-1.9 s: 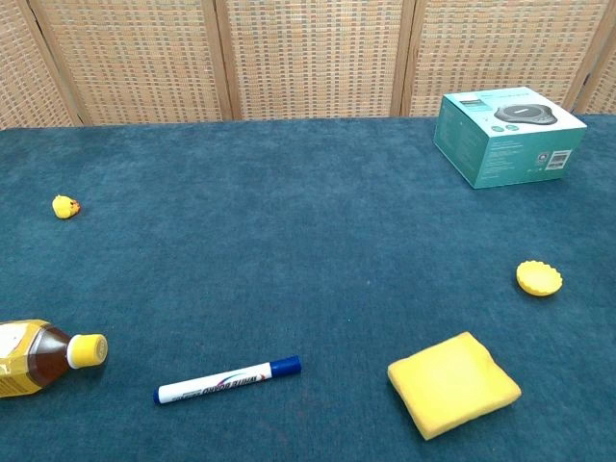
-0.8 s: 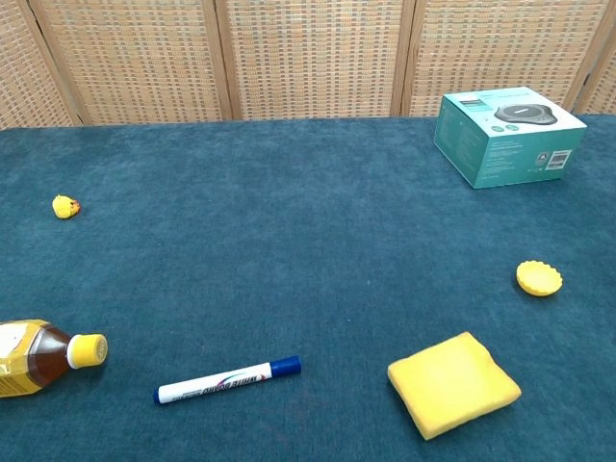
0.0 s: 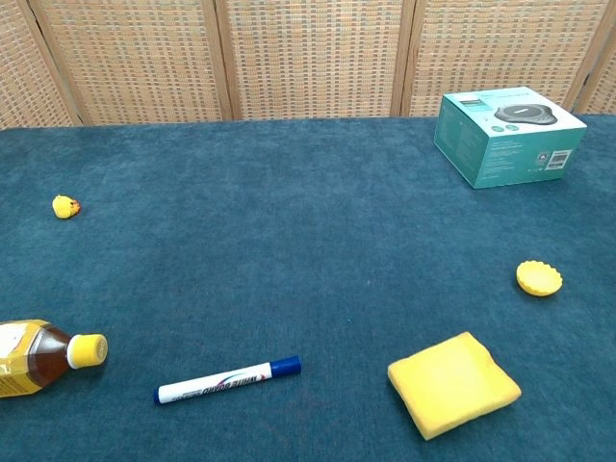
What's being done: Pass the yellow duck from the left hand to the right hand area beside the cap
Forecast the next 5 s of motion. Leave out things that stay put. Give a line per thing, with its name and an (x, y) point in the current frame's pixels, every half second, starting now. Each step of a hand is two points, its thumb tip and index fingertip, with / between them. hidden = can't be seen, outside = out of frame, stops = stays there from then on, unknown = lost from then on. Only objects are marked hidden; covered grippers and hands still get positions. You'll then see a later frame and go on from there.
yellow toy duck: (65, 207) (65, 207) (65, 207) (65, 207) (65, 207) (65, 207) (62, 214) (64, 213) (72, 214) (85, 204) (142, 171)
left robot hand: outside (0, 176)/(17, 148) (17, 195)/(32, 173) (33, 207)/(47, 188) (47, 212)/(60, 192) (58, 218)/(70, 198) (55, 228)/(65, 207) (58, 225)/(69, 207) (69, 227)/(78, 207) (84, 217)/(91, 198) (141, 185)/(149, 165)

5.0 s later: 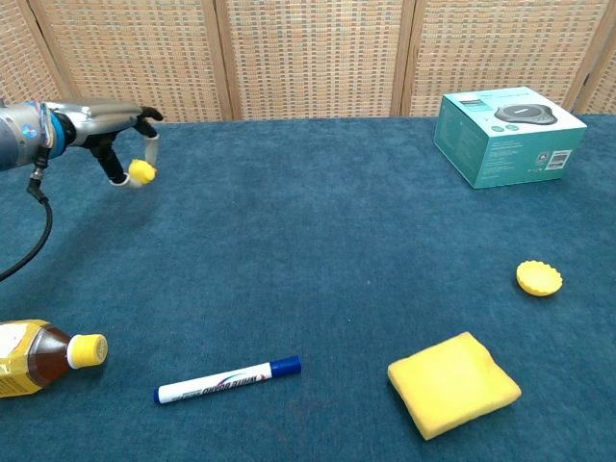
yellow toy duck: (142, 171) (265, 171) (344, 194) (369, 223) (382, 251) stops
left robot hand: (141, 185)/(149, 165) (262, 185)/(273, 164) (340, 209)/(351, 187) (364, 239)/(376, 216) (364, 251)/(402, 208) (358, 218)/(399, 150) (159, 130)/(191, 27) (3, 71)/(24, 0) outside (18, 92)/(43, 0) (29, 99)/(53, 0)
right robot hand: outside outside outside outside outside outside outside outside (537, 165)/(500, 90) (407, 223)/(381, 174) (391, 252)/(371, 211)

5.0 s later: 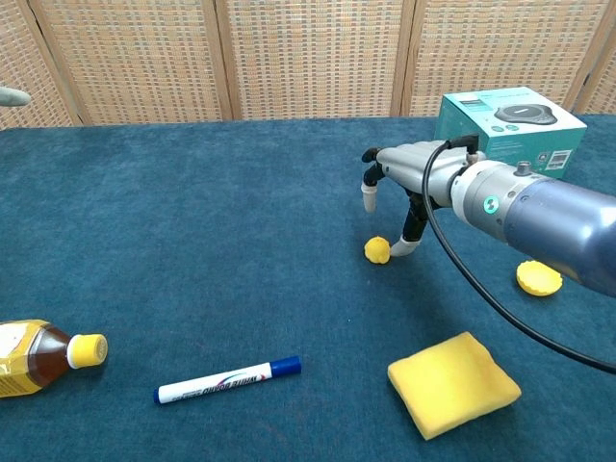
yellow toy duck: (378, 250) (378, 250) (379, 251) (381, 252) (384, 236) (437, 210) (528, 238) (551, 256) (545, 263) (541, 270) (539, 274)
left robot hand: (29, 99)/(53, 0) (32, 100)/(56, 0) (30, 98)/(55, 0) (33, 99)/(58, 0) (32, 97)/(56, 0) (29, 90)/(53, 0) (26, 76)/(50, 0) (27, 79)/(51, 0) (30, 83)/(54, 0) stops
right robot hand: (391, 252)/(371, 211) (389, 265)/(369, 224) (384, 264)/(374, 236) (386, 267)/(376, 239) (390, 251)/(379, 223) (443, 224)/(430, 197) (535, 256)/(522, 224) (559, 273)/(543, 242) (553, 279)/(537, 248) (551, 283)/(531, 246) (560, 262)/(528, 196)

